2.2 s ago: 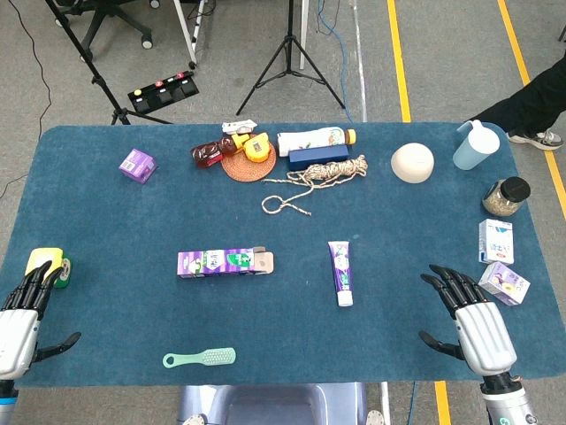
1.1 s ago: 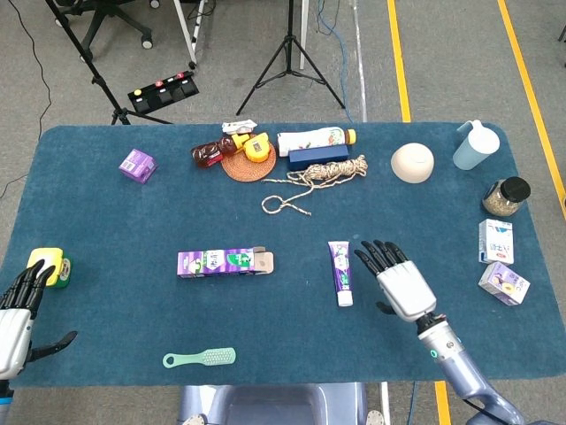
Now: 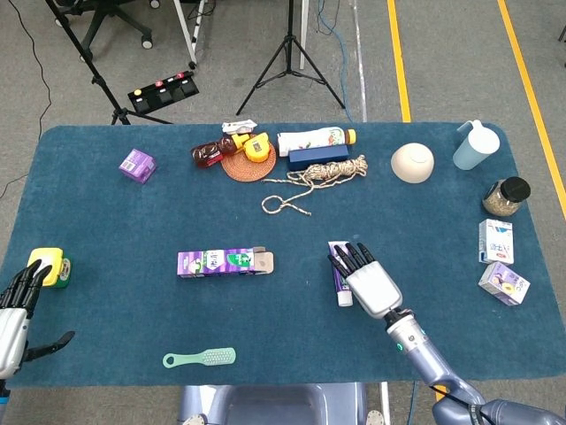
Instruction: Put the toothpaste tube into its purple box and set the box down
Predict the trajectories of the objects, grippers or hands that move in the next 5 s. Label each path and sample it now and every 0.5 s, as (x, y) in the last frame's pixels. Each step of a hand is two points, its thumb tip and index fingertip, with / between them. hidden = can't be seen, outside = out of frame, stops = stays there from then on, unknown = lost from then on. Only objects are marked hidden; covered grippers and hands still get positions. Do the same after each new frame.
purple toothpaste tube: (341, 274) (338, 272) (333, 268) (333, 267) (333, 267) (333, 267) (333, 266) (332, 261) (333, 260) (340, 257) (350, 255)
left robot hand: (74, 332)/(51, 267) (73, 332)/(50, 265) (74, 331)/(51, 264) (75, 330)/(54, 264) (76, 331)/(56, 264) (78, 331)/(57, 264) (79, 330)/(58, 264) (79, 330)/(60, 264) (91, 326)/(77, 261) (133, 311)/(136, 247) (183, 294)/(198, 234)
right robot hand: (348, 288)/(328, 256) (325, 285)/(301, 259) (307, 275)/(279, 239) (310, 267)/(284, 226) (325, 275)/(301, 232) (336, 282)/(320, 241) (336, 280)/(321, 245) (337, 274)/(323, 245) (338, 273)/(324, 244) (342, 267)/(330, 242) (351, 265)/(339, 241)

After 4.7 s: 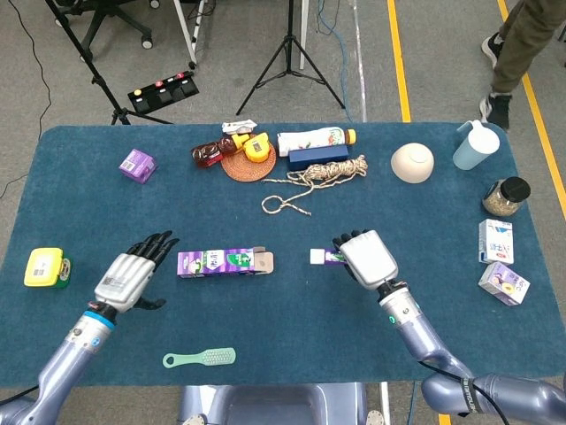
purple toothpaste tube: (345, 257) (353, 254) (357, 254) (359, 253) (353, 255) (345, 255) (346, 257) (344, 257) (345, 258) (342, 261) (340, 264)
long purple toothpaste box: (225, 262) (225, 262) (225, 262) (225, 262) (230, 256) (243, 255) (252, 255) (255, 254) (263, 258) (271, 262) (275, 262)
left robot hand: (164, 302)/(179, 239) (195, 290)/(211, 231) (211, 284)/(230, 235) (217, 281)/(229, 241) (219, 275)/(230, 240) (228, 274)/(242, 238) (236, 273)/(251, 238) (239, 272)/(254, 237) (247, 276)/(263, 241) (255, 279)/(272, 245) (260, 280)/(278, 245)
right robot hand: (346, 267)/(334, 243) (354, 264)/(342, 240) (359, 264)/(348, 240) (361, 263)/(350, 239) (355, 265)/(345, 241) (348, 265)/(338, 240) (350, 267)/(340, 242) (347, 267)/(336, 242) (347, 268)/(337, 243) (343, 270)/(334, 246) (342, 273)/(331, 248)

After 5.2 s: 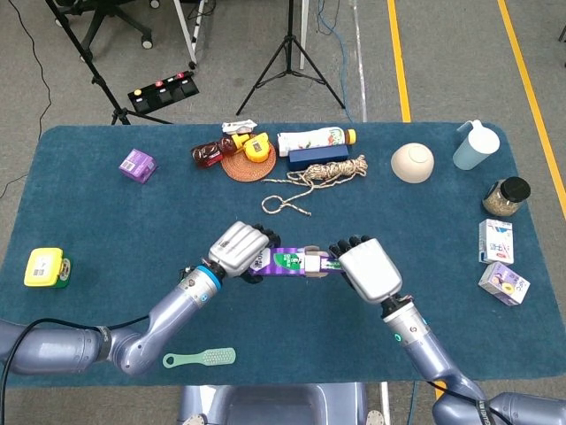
purple toothpaste tube: (341, 265) (343, 268) (342, 267) (344, 265) (346, 264) (340, 264) (329, 265) (319, 263) (313, 261) hidden (325, 268)
long purple toothpaste box: (276, 261) (281, 263) (278, 258) (278, 261) (279, 260) (280, 262) (280, 262) (279, 260) (280, 260) (287, 260) (296, 257)
left robot hand: (262, 279)/(279, 244) (268, 281)/(285, 247) (264, 274)/(280, 241) (264, 276)/(281, 243) (267, 276)/(282, 243) (269, 277)/(284, 245) (271, 278)/(285, 245) (272, 275)/(286, 243) (273, 274)/(286, 242) (277, 274)/(287, 241) (284, 273)/(291, 243)
right robot hand: (342, 274)/(331, 249) (340, 276)/(325, 253) (340, 276)/(326, 254) (348, 266)/(354, 241) (366, 259)/(350, 243) (357, 262)/(338, 246) (343, 264)/(324, 249) (335, 263)/(314, 246) (336, 261)/(309, 236) (353, 243)/(315, 207) (409, 197)/(378, 151)

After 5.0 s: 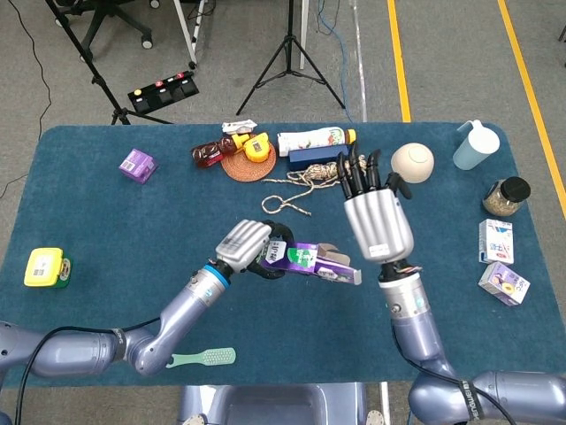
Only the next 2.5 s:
purple toothpaste tube: (325, 268) (279, 247) hidden hidden hidden hidden
long purple toothpaste box: (296, 257) (267, 237) (256, 241) (253, 246) (260, 251) (260, 251)
left robot hand: (284, 273)/(291, 243) (274, 262)/(275, 223) (257, 259)/(267, 225) (245, 254)/(264, 213) (236, 258)/(258, 205) (209, 258)/(226, 197)
right robot hand: (409, 197)/(378, 151) (459, 165)/(438, 116) (439, 171)/(422, 150) (409, 239)/(399, 181) (416, 250)/(406, 193) (420, 256)/(409, 199)

